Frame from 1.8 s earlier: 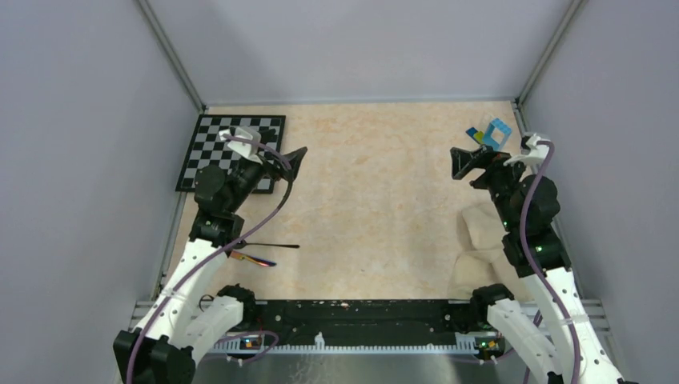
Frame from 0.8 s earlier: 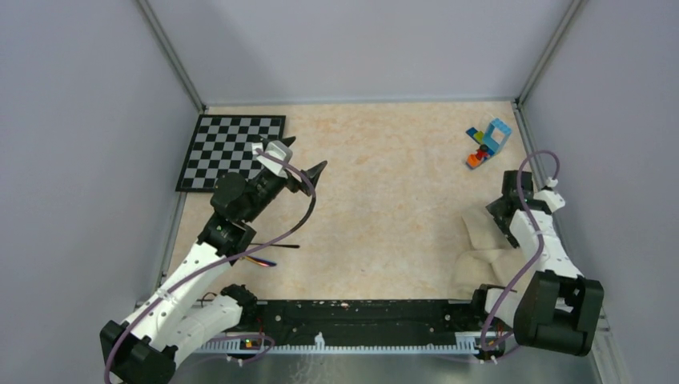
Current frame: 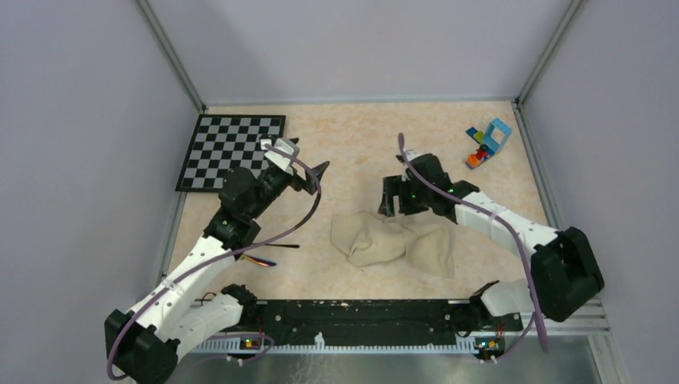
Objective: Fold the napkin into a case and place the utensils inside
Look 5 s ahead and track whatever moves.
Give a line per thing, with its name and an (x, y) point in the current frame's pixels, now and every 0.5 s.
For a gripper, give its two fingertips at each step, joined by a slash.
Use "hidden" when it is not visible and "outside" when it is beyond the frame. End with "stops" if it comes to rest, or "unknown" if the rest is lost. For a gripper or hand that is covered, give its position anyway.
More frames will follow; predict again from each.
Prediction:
beige cloth napkin: (395, 242) (395, 242) (395, 241) (395, 240) (392, 237) (401, 227) (394, 226) (381, 230) (378, 231) (377, 232) (368, 195)
robot's left gripper: (301, 140)/(328, 161) (321, 155)/(345, 173) (332, 186)/(356, 194) (328, 230)/(349, 230) (337, 228)/(344, 228) (330, 174)/(330, 174) (329, 192)/(351, 205) (336, 227)/(352, 237) (338, 226)/(349, 222) (352, 234)/(356, 231) (338, 181)/(338, 181)
robot's right gripper: (382, 210)/(403, 207) (396, 221)/(415, 219) (395, 220)/(415, 217) (401, 257)/(414, 254) (404, 256)/(416, 254) (420, 209)/(420, 209) (383, 210)/(383, 210) (379, 197)/(379, 197) (377, 208)/(377, 208) (378, 209)/(378, 209) (408, 184)/(408, 184)

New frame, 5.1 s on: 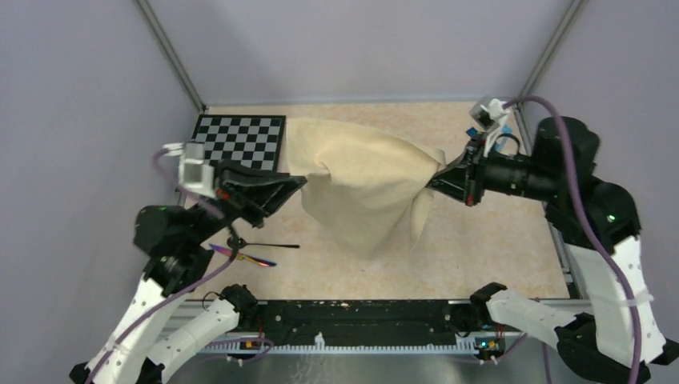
beige cloth napkin: (364, 181) (379, 203) (392, 206) (393, 202) (391, 200) (390, 199) (390, 197) (389, 196) stops
robot's left gripper: (308, 174)/(308, 174) (309, 140)/(309, 140) (300, 167)/(315, 164) (340, 193)/(361, 194) (372, 239)/(387, 241) (364, 248)/(379, 250) (363, 248)/(379, 250) (360, 243)/(379, 245) (368, 252)/(388, 255) stops
robot's right gripper: (424, 179)/(424, 179) (432, 141)/(432, 141) (421, 161)/(442, 162) (403, 149)/(422, 154) (409, 145)/(421, 156) (400, 140)/(409, 152) (411, 79)/(413, 92) (410, 103)/(423, 115) (396, 143)/(403, 154) (394, 140)/(398, 151) (393, 111)/(395, 120)

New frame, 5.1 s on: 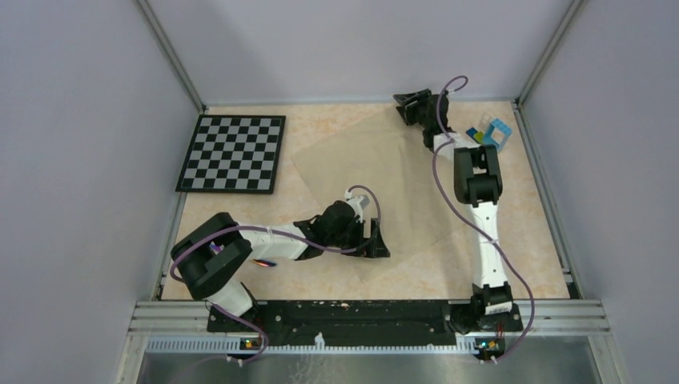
beige cloth napkin: (388, 190) (390, 187) (390, 187) (383, 194) (379, 199) (379, 201) (383, 205) (384, 207) (384, 203) (385, 191) (386, 187)
robot's left gripper: (367, 252)/(388, 254) (358, 252)/(381, 255) (381, 260)/(402, 268) (348, 267)/(372, 272) (322, 271)/(346, 273) (324, 272)/(348, 276) (313, 189)/(337, 184) (308, 148)/(330, 139) (310, 150)/(329, 141) (320, 135)/(337, 127) (313, 135)/(332, 129)
robot's right gripper: (395, 96)/(398, 106) (417, 90)/(433, 100) (420, 183)/(439, 188) (447, 188)/(468, 196) (448, 208)/(462, 215) (441, 210)/(453, 217) (432, 168)/(451, 177) (416, 120)/(423, 124) (418, 128)/(424, 132) (430, 120)/(436, 124) (422, 122)/(436, 129)

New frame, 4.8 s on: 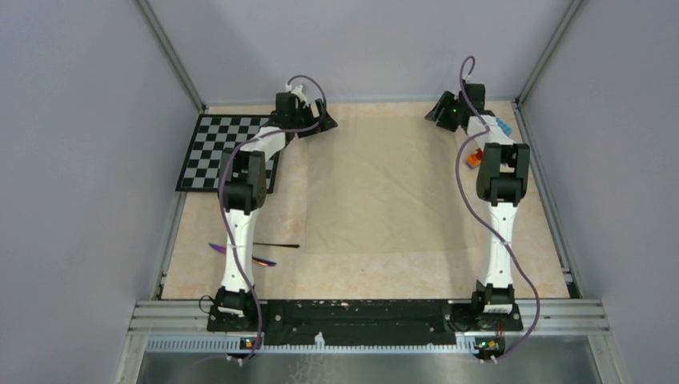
robot's left gripper: (317, 131)/(335, 125) (300, 144)/(321, 141) (296, 211)/(313, 212) (298, 217)/(316, 217) (298, 217)/(316, 217) (299, 216)/(317, 217) (297, 219)/(316, 218) (292, 241)/(314, 231) (294, 259)/(311, 245) (304, 259)/(316, 246) (305, 262)/(317, 250)
robot's right gripper: (425, 120)/(435, 125) (409, 131)/(432, 135) (469, 204)/(495, 221) (471, 236)/(488, 249) (469, 244)/(479, 251) (469, 241)/(480, 249) (469, 240)/(473, 244) (471, 244)/(471, 244) stops

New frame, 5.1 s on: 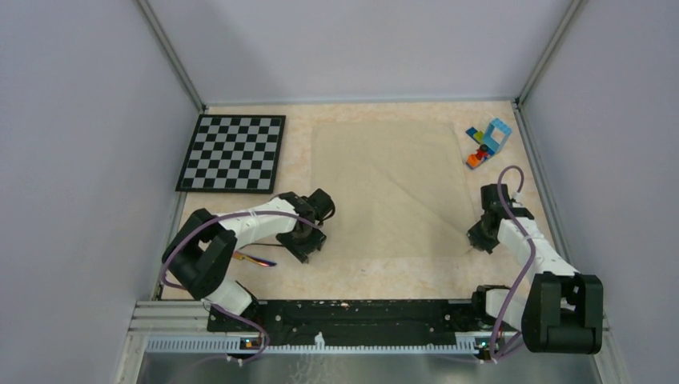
beige cloth napkin: (389, 191) (390, 193) (394, 202) (400, 234) (377, 204) (380, 193) (384, 183) (389, 181) (394, 187) (399, 193) (398, 196)
robot's left gripper: (306, 261)/(317, 250) (312, 250)/(312, 250) (286, 180)/(286, 180) (301, 138)/(301, 138) (304, 119)/(304, 119) (314, 129)/(314, 129) (318, 127)/(318, 127) (319, 126)/(319, 126) (320, 142)/(320, 142) (328, 198)/(328, 198) (327, 221)/(327, 221)
robot's right gripper: (475, 246)/(475, 246) (473, 235)/(473, 235) (503, 174)/(503, 174) (510, 131)/(510, 131) (456, 129)/(457, 129) (441, 123)/(441, 123) (451, 98)/(451, 98) (442, 116)/(442, 116) (445, 131)/(445, 131) (458, 183)/(459, 184) (474, 198)/(474, 198)

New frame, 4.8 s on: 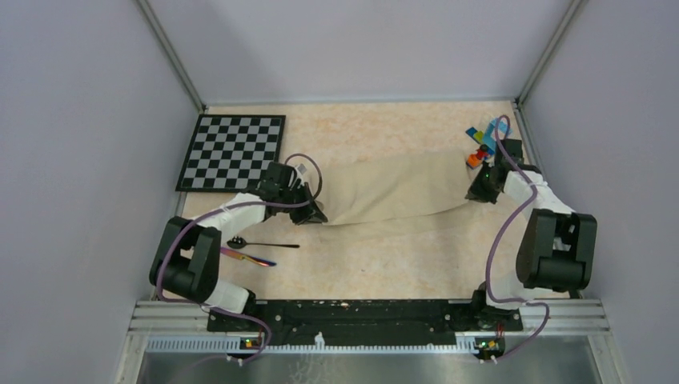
robot's left gripper: (327, 220)/(327, 220) (328, 234)/(328, 234) (327, 231)/(327, 231) (328, 239)/(328, 239) (330, 244)/(330, 244) (330, 245)/(330, 245) (331, 251)/(331, 251) (331, 253)/(331, 253) (321, 255)/(334, 252) (332, 246)/(345, 242) (326, 246)/(346, 241)
robot's right gripper: (469, 198)/(469, 198) (472, 204)/(472, 205) (478, 204)/(478, 204) (478, 209)/(478, 209) (476, 214)/(476, 214) (479, 212)/(479, 212) (479, 213)/(479, 213) (477, 215)/(478, 216) (475, 204)/(491, 215) (457, 205)/(474, 217) (447, 196)/(466, 206)

